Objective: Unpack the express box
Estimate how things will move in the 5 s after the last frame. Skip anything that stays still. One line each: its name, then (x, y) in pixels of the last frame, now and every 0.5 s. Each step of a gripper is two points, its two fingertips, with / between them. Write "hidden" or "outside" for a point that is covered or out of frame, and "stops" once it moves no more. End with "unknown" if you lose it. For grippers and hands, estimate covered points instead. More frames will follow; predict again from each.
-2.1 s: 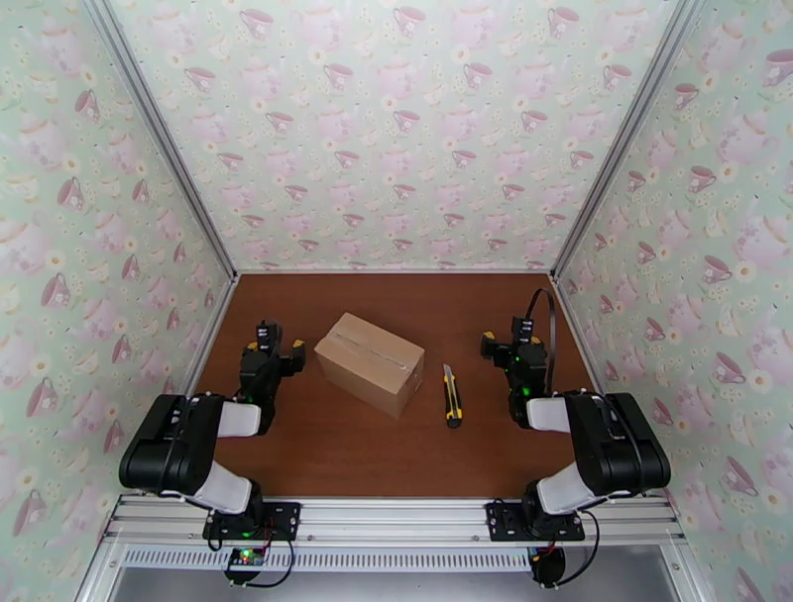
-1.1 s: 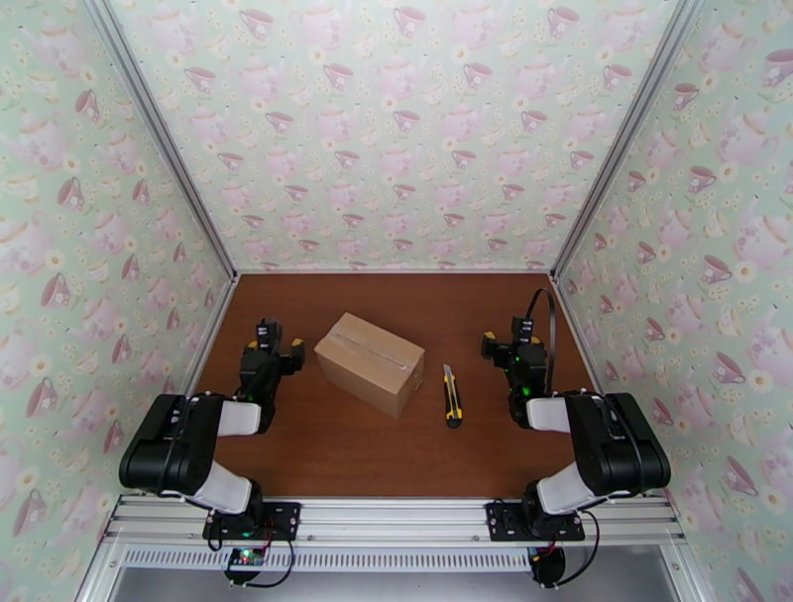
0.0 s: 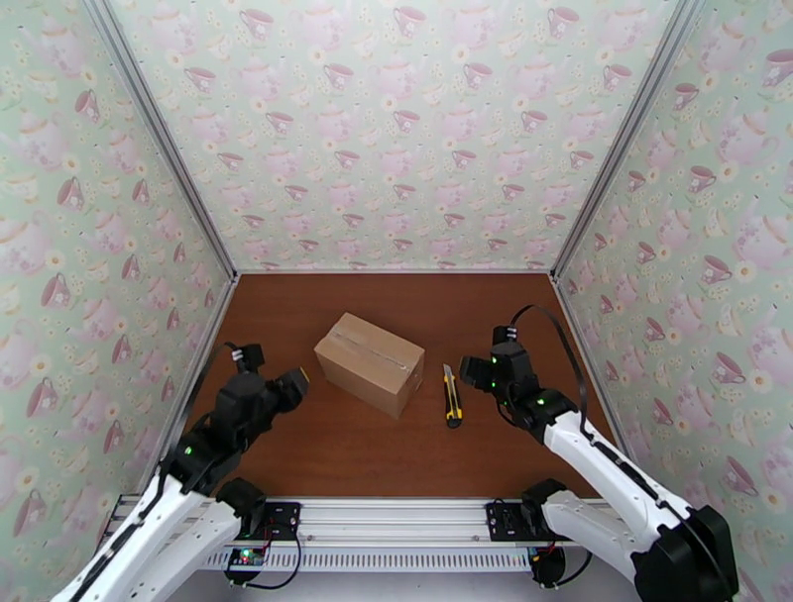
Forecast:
yellow and black utility knife: (452, 396) (452, 396) (452, 396) (452, 394) (452, 383) (451, 371) (452, 350) (445, 332) (436, 327) (434, 325) (431, 323)
left gripper: (264, 375)/(305, 370) (279, 377)/(315, 376) (293, 378)/(325, 381) (305, 377)/(334, 383) (307, 369)/(336, 375) (310, 362)/(338, 366) (342, 338)/(365, 339) (406, 308)/(418, 305) (422, 304)/(431, 299) stops
right gripper: (463, 364)/(502, 368) (455, 379)/(489, 382) (447, 394)/(475, 395) (440, 404)/(464, 404) (443, 394)/(463, 393) (445, 383)/(461, 382) (447, 363)/(461, 362) (441, 347)/(456, 344) (431, 342)/(446, 338) (429, 338)/(443, 335) (426, 335)/(441, 331)

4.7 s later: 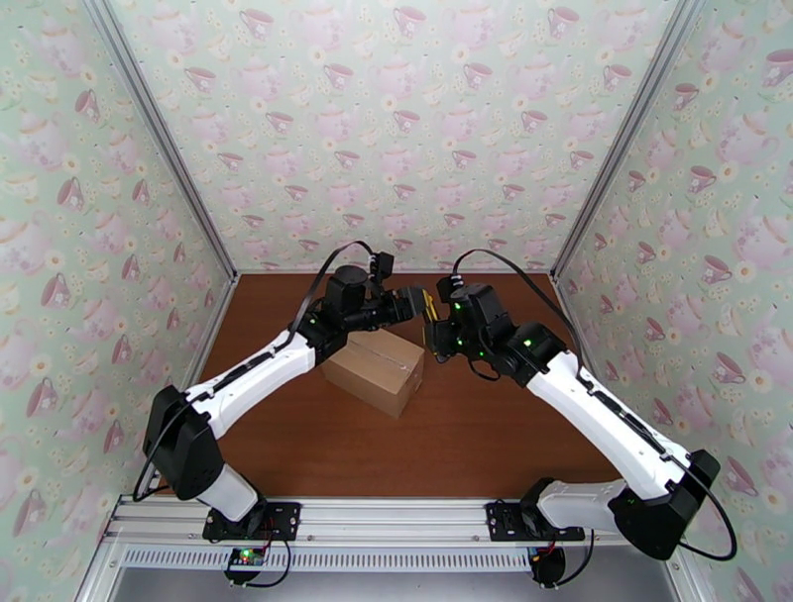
yellow and black utility knife: (432, 325) (431, 321) (429, 318) (424, 311) (416, 303) (411, 299) (414, 302) (417, 304) (419, 306) stops
left gripper: (419, 303)/(428, 297) (421, 302)/(431, 295) (423, 301)/(434, 294) (417, 295)/(429, 289) (407, 285)/(419, 280) (399, 279)/(411, 273) (401, 282)/(414, 276) (405, 284)/(417, 279) stops
right gripper: (428, 337)/(442, 333) (426, 334)/(440, 330) (424, 331)/(439, 327) (415, 330)/(435, 324) (420, 324)/(444, 327) (427, 321)/(447, 325) (416, 326)/(430, 315) (413, 324)/(429, 318) (414, 326)/(432, 320) stops

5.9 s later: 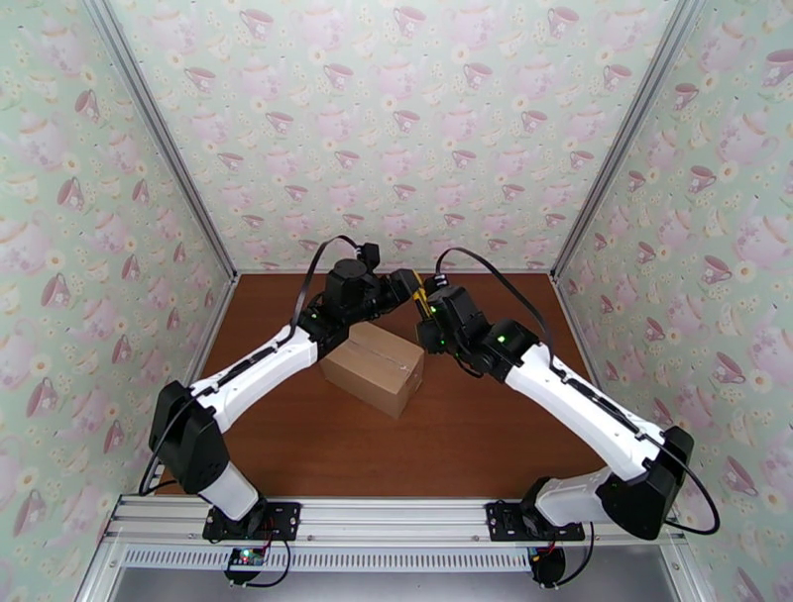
yellow and black utility knife: (428, 311) (440, 318) (450, 319) (452, 325) (452, 336) (453, 363) (450, 389) (445, 399) (438, 401) stops
left gripper: (403, 290)/(419, 276) (362, 317)/(382, 311) (327, 358)/(350, 360) (320, 368)/(342, 372) (320, 357)/(341, 360) (314, 348)/(335, 351) (306, 338)/(327, 339) (327, 318)/(346, 315) (342, 310)/(359, 302) stops
right gripper: (425, 331)/(439, 326) (436, 334)/(450, 330) (445, 333)/(459, 329) (448, 339)/(462, 336) (449, 352)/(463, 348) (451, 379)/(466, 375) (449, 406)/(463, 401) (444, 416)/(459, 411) (438, 418)/(452, 413) stops

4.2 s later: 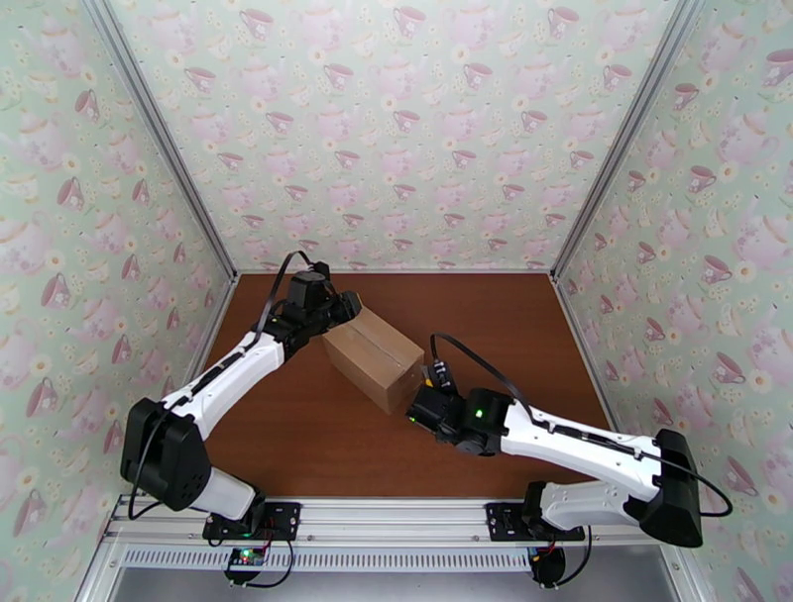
left gripper: (344, 310)/(361, 301) (344, 308)/(362, 300) (344, 308)/(362, 299) (344, 308)/(362, 299) (344, 308)/(362, 299) (344, 308)/(361, 300) (344, 308)/(361, 301) (330, 305)/(345, 298) (331, 309)/(346, 302) (340, 308)/(354, 300) (346, 306)/(361, 298)

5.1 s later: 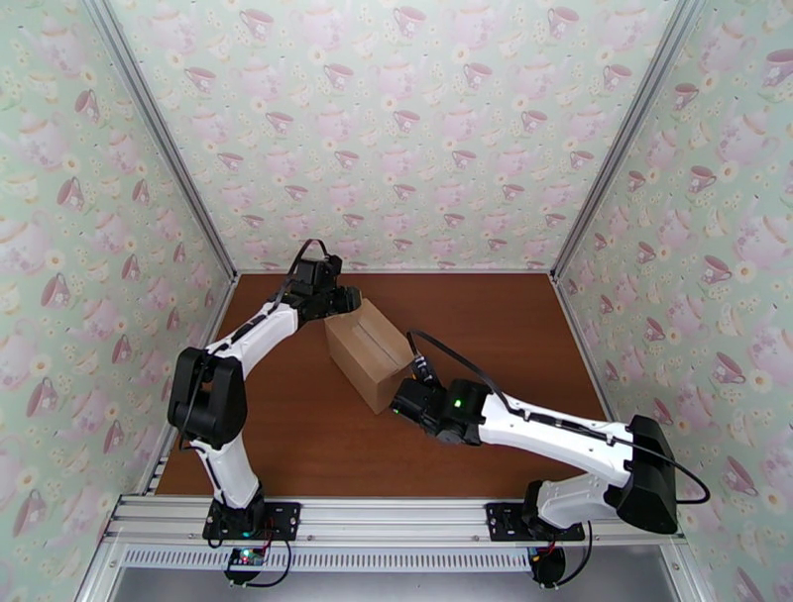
left gripper: (347, 306)/(362, 297) (349, 306)/(363, 297) (350, 306)/(364, 297) (350, 306)/(364, 297) (351, 306)/(364, 297) (352, 304)/(365, 296) (346, 292)/(360, 284) (316, 317)/(333, 313) (336, 373)/(354, 378) (354, 375)/(373, 380) (356, 374)/(375, 379)

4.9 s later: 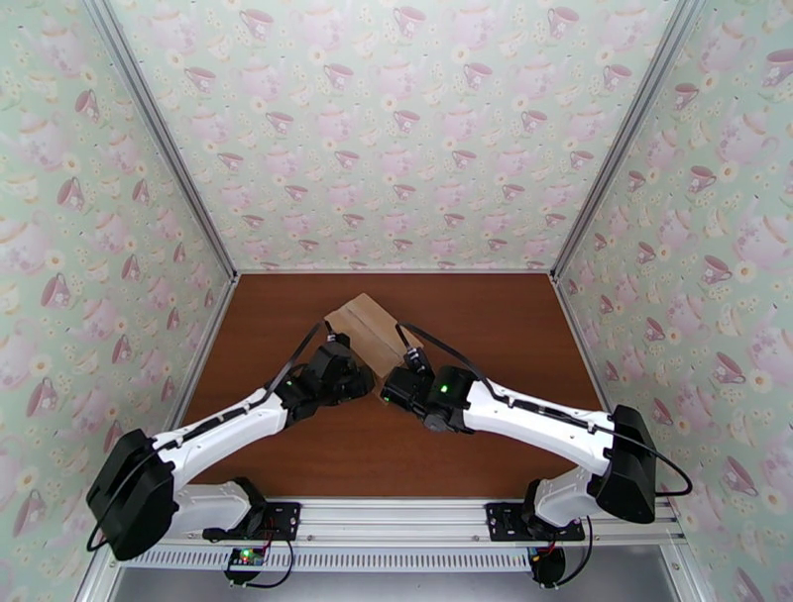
taped cardboard box: (373, 348) (377, 347) (375, 347) (375, 347) (378, 344) (380, 343) (382, 342) (385, 341) (392, 339) stops
left gripper: (356, 374)/(374, 379) (358, 373)/(377, 377) (367, 375)/(385, 380) (367, 374)/(385, 379) (362, 370)/(380, 375) (364, 370)/(383, 375) (367, 369)/(386, 374) (369, 367)/(388, 372) (365, 364)/(384, 369) (368, 364)/(387, 369) (373, 364)/(392, 369)

